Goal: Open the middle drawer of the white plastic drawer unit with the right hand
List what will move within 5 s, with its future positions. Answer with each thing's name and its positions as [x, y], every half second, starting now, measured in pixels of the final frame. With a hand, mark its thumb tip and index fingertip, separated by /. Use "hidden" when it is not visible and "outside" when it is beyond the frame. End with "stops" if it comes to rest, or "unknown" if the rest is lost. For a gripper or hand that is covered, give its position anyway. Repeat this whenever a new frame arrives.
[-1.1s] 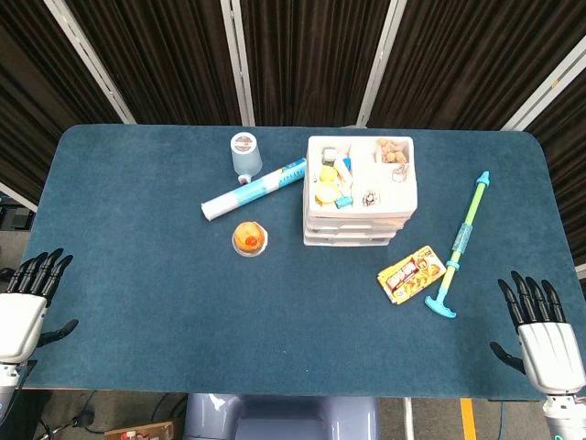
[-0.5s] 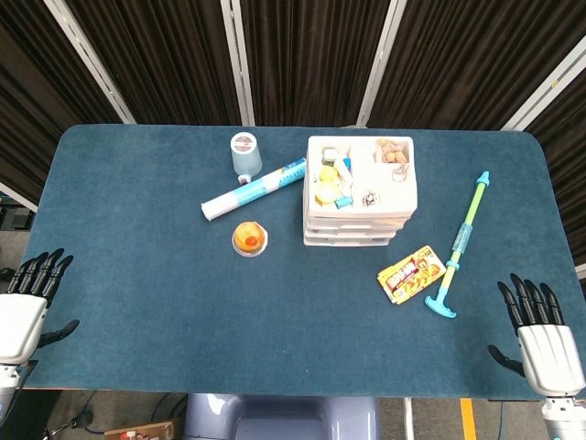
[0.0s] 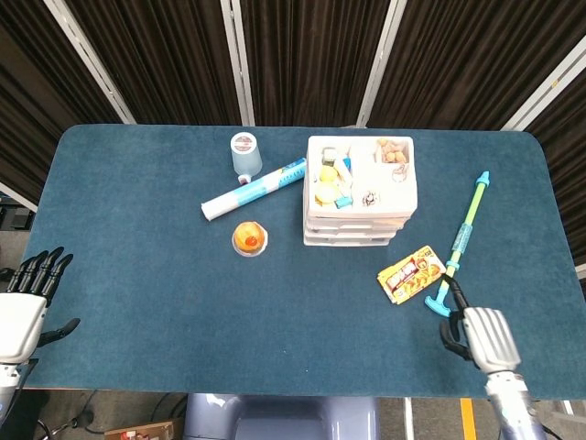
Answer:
right robot hand: [447, 345]/[445, 276] [392, 310]/[391, 252] [355, 281]/[363, 230] [345, 279]/[353, 229] [345, 271]/[352, 225] [338, 266]/[341, 226] [339, 275]/[339, 235] [342, 290]/[350, 237] [350, 298]/[353, 237] [369, 272]/[367, 221] [376, 269]/[376, 225]

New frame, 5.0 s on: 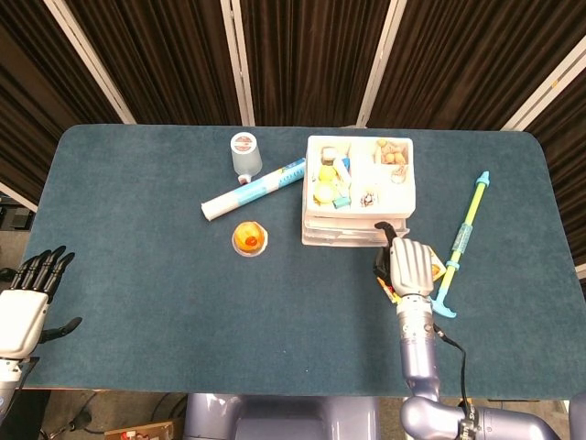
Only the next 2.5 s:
translucent plastic middle drawer: [355, 204] [355, 218] [356, 234] [358, 241] stops
right robot hand: [376, 269]/[376, 225] [384, 263]/[380, 241] [386, 277]/[382, 256] [385, 289]/[379, 264] [375, 302]/[392, 237] [457, 332]/[462, 269]

